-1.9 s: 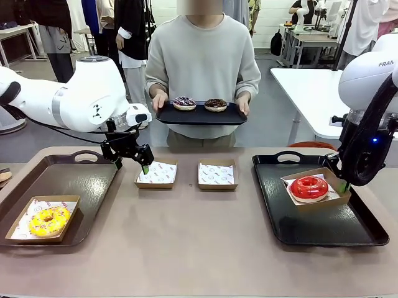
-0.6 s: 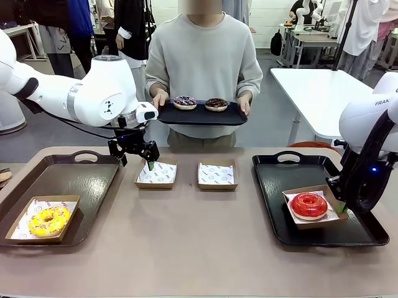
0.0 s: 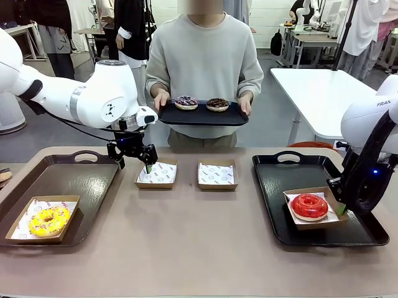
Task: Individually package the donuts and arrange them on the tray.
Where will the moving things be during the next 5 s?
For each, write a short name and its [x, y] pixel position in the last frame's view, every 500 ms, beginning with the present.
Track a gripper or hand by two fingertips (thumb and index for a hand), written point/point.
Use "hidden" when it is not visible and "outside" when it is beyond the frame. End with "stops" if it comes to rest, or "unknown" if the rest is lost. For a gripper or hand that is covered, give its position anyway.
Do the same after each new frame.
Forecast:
paper-lined cardboard box: [157, 174] [157, 174] [157, 174] [157, 174] [157, 174] [158, 173] [160, 166] [162, 141] [167, 128] [170, 127] [172, 128]
chocolate donut with pink and white sprinkles: [186, 102] [187, 103] [187, 103] [187, 104] [187, 104] [187, 104] [186, 103] [186, 104] [186, 107] [186, 104] [180, 112]
hand on the left: [163, 105]/[158, 110] [163, 106]/[158, 110] [164, 106]/[159, 111] [164, 107]/[159, 112] [164, 107]/[159, 112] [163, 105]/[159, 111] [164, 101]/[159, 108] [173, 94]/[168, 102] [188, 106]/[195, 107] [187, 102]/[196, 103] [183, 110]/[193, 112]
robot's left gripper: [149, 172]/[124, 168] [147, 173]/[123, 170] [148, 174]/[123, 172] [140, 175]/[136, 174] [141, 173]/[138, 173] [140, 173]/[140, 173] [142, 163]/[142, 164] [144, 135]/[144, 135] [149, 121]/[149, 121] [153, 122]/[153, 122] [153, 121]/[153, 121]
robot's right gripper: [341, 213]/[340, 213] [341, 215]/[340, 215] [341, 216]/[340, 216] [350, 217]/[332, 214] [358, 216]/[327, 211] [360, 216]/[326, 210] [365, 207]/[333, 194] outside outside outside outside

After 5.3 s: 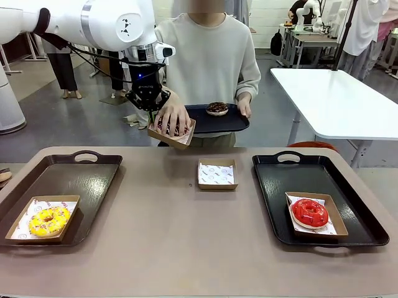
paper-lined cardboard box: [172, 129] [172, 129] [172, 129] [172, 129] [172, 129] [160, 124] [128, 124] [104, 136] [91, 146] [88, 149] [88, 151]
chocolate donut with pink and white sprinkles: [172, 127] [172, 127] [173, 127] [173, 127] [173, 127] [162, 123] [131, 124] [108, 135] [95, 146] [93, 151] [92, 152]
small black serving tray: [203, 119] [200, 119] [198, 120] [195, 120] [196, 118] [200, 117] [203, 116] stops
hand on the left: [178, 126]/[188, 129] [169, 122]/[174, 126] [160, 119]/[160, 124] [152, 115]/[148, 121] [153, 113]/[149, 118] [159, 107]/[153, 113] [161, 109]/[157, 113] [163, 108]/[158, 112] stops
robot's left gripper: [153, 121]/[153, 121] [153, 121]/[153, 121] [153, 121]/[153, 121] [153, 121]/[153, 121] [153, 121]/[153, 121] [144, 118]/[144, 118] [104, 118]/[104, 118] [82, 132]/[82, 132] [68, 145]/[68, 145] [67, 148]/[67, 148] [67, 148]/[67, 148]
robot's right gripper: outside outside outside outside outside outside [383, 144]/[365, 116] [328, 132]/[304, 111] [300, 140]/[273, 125] [297, 143]/[270, 129] [297, 143]/[270, 129]

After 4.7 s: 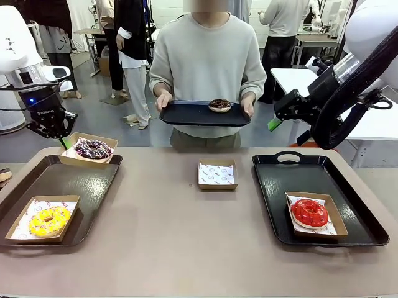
paper-lined cardboard box: [88, 150] [88, 152] [86, 154] [86, 160] [86, 164] [86, 164] [86, 164] [86, 164] [86, 165] stops
chocolate donut with pink and white sprinkles: [93, 151] [92, 153] [90, 154] [90, 160] [91, 164] [91, 164] [91, 164] [91, 164] [90, 165] stops
robot's left gripper: [67, 148]/[67, 148] [67, 148]/[67, 148] [66, 151]/[65, 151] [68, 159]/[68, 159] [69, 162]/[69, 162] [69, 161]/[69, 161] [69, 161]/[69, 161] [69, 161]/[69, 161] [69, 162]/[69, 162] [67, 163]/[67, 163] [68, 165]/[68, 165]
robot's right gripper: [297, 143]/[270, 129] [297, 143]/[270, 129] [275, 142]/[245, 138] [258, 145]/[229, 143] [251, 158]/[223, 157] [249, 166]/[223, 164] [246, 170]/[221, 168] stops

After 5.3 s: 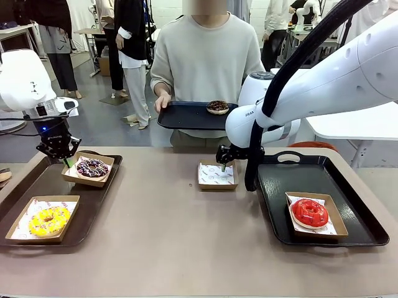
paper-lined cardboard box: [218, 174] [218, 174] [218, 174] [219, 169] [221, 163] [224, 138] [218, 128] [215, 127] stops
dark chocolate donut: [218, 107] [218, 107] [218, 107] [218, 106] [218, 105] [217, 106] [216, 107] [214, 108] [214, 114] [213, 121] [213, 127]
hand on the left: [164, 107]/[159, 113] [164, 107]/[159, 113] [164, 107]/[159, 113] [164, 106]/[158, 112] [164, 105]/[158, 111] [164, 99]/[155, 114] [201, 102]/[207, 104] [211, 109]/[222, 109] [213, 115]/[224, 116] [214, 121]/[226, 123] [210, 120]/[218, 125]
robot's left gripper: [70, 167]/[70, 167] [81, 164]/[59, 166] [80, 164]/[60, 166] [81, 161]/[55, 164] [79, 144]/[61, 155] [29, 139]/[29, 160] outside/[5, 174] outside stops
robot's right gripper: [248, 172]/[223, 170] [238, 175]/[232, 174] [237, 175]/[233, 174] [235, 174]/[235, 174] [238, 162]/[238, 162] [244, 133]/[243, 133] [237, 122]/[237, 122] [234, 124]/[234, 124] stops

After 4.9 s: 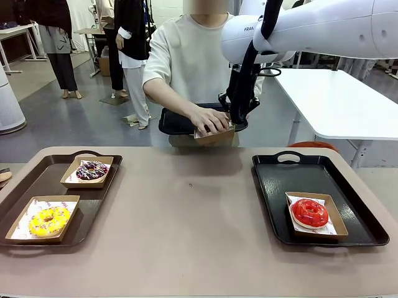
paper-lined cardboard box: [215, 130] [215, 128] [224, 124] [260, 114] [280, 136] [284, 152] [283, 160] [282, 161] [286, 163] [293, 170] [293, 172]
dark chocolate donut: [213, 127] [213, 127] [221, 123] [254, 113] [274, 137] [278, 153] [277, 160] [276, 161] [280, 163] [287, 170] [287, 171]
small black serving tray: [203, 119] [199, 119] [196, 121] [192, 123] [198, 121] [222, 114] [255, 103] [274, 94] [292, 97] [314, 104] [329, 109]
hand on the left: [215, 126]/[228, 129] [188, 107]/[182, 116] [157, 118]/[151, 123] [151, 119]/[146, 123] [157, 119]/[153, 125] [187, 115]/[184, 123] [231, 107]/[228, 115] [269, 102]/[268, 108] [302, 106]/[297, 112] [323, 112]/[320, 117] [337, 116]/[334, 123]
hand on the right: [243, 114]/[246, 118] [239, 115]/[243, 119] [236, 118]/[240, 122] [234, 119]/[238, 123] [238, 116]/[243, 118] [251, 105]/[258, 107] [269, 91]/[277, 92] [272, 81]/[282, 80] [279, 84]/[285, 83] [299, 91]/[304, 92] [312, 97]/[318, 97]
robot's right gripper: [234, 124]/[233, 124] [234, 124]/[233, 124] [243, 116]/[243, 116] [283, 108]/[282, 107] [300, 129]/[300, 129] [301, 157]/[300, 157] [301, 157]/[300, 157] [300, 158]/[300, 158] [305, 161]/[304, 161] [311, 169]/[310, 169] [320, 169]/[302, 165]

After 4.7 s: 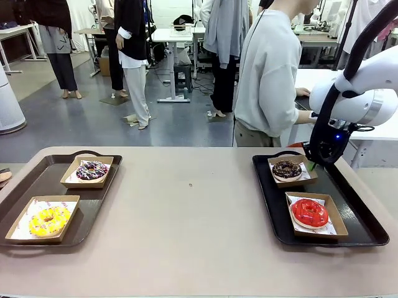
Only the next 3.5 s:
small black serving tray: [320, 107] [335, 111] [338, 112] stops
hand on the left: [329, 114]/[325, 120] [342, 118]/[340, 124] [346, 119]/[343, 125] [348, 120]/[346, 126] stops
hand on the right: [306, 94]/[311, 94] [315, 98]/[322, 98] [318, 98]/[324, 98] [324, 100]/[327, 98] stops
robot's right gripper: [317, 170]/[305, 168] [320, 167]/[302, 164] [324, 164]/[300, 159] [335, 153]/[316, 139] [389, 146]/[392, 117] [393, 165]/outside stops

